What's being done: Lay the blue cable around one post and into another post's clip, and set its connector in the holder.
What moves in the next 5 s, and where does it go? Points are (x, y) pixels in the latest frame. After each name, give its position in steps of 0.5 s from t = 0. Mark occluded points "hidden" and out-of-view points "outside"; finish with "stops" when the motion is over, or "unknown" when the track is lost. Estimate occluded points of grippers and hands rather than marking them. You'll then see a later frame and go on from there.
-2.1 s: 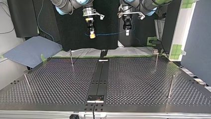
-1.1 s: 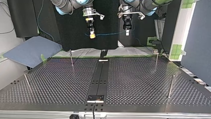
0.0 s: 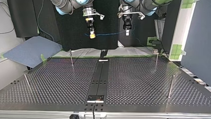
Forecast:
blue cable: (121, 32) (121, 32) (121, 32) (120, 31) (120, 31) (120, 31) (122, 33) (123, 35) (126, 41) (130, 47) (138, 51)
robot's left gripper: (127, 35) (127, 35) (126, 34) (126, 33) (126, 33) (125, 33) (123, 34) (129, 38) (134, 43) (140, 51) (153, 54)
robot's right gripper: (93, 36) (93, 36) (93, 36) (93, 36) (96, 33) (96, 33) (95, 37) (95, 44) (95, 50) (99, 54) (104, 55)

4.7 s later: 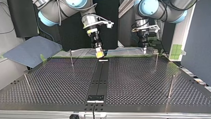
blue cable: (133, 49) (141, 52) (151, 58) (157, 64) (162, 71) (165, 78) (165, 83) (164, 88) (160, 91) (158, 89) (157, 87)
robot's left gripper: (144, 53) (159, 56) (177, 64) (196, 74) (198, 83) (202, 92) (200, 98) (201, 99) (189, 94) (185, 90) (179, 88)
robot's right gripper: (100, 54) (108, 54) (115, 58) (119, 63) (121, 65) (121, 70) (120, 75) (119, 86) (118, 95) (116, 97) (116, 88)

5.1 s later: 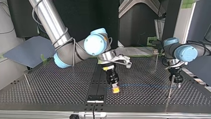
blue cable: (157, 86) (155, 86) (152, 86) (150, 85) (148, 86) (145, 84) (142, 82) (138, 80) (136, 76) (133, 73) (131, 68)
robot's left gripper: (177, 86) (174, 84) (171, 82) (173, 82) (173, 81) (169, 80) (168, 80) stops
robot's right gripper: (116, 87) (113, 82) (110, 78) (103, 75) (95, 73) (88, 69) (80, 64) (75, 60) (77, 52) (75, 43) (69, 39)

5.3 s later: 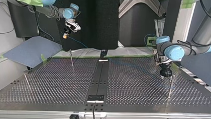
blue cable: (130, 64) (129, 63) (127, 65) (126, 65) (128, 61) (131, 61) (133, 61) (134, 61) (133, 62) stops
robot's left gripper: (167, 80) (166, 80) (165, 80) (165, 79) (165, 79) (167, 80) (169, 80) (170, 77) (170, 75) (168, 74) (163, 69)
robot's right gripper: (66, 36) (62, 36) (56, 42) (53, 44) (58, 45) (60, 46) (64, 46) (68, 46) (64, 45) (59, 44) (59, 42)

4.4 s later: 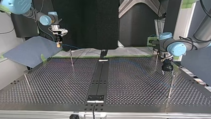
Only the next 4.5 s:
blue cable: (132, 62) (132, 63) (133, 63) (133, 63) (134, 64) (134, 64) (135, 64) (136, 63) (137, 63) (137, 62)
robot's left gripper: (168, 74) (165, 71) (161, 65) (167, 63) (166, 57) (164, 53) (164, 49) (164, 46) (159, 48) (158, 45)

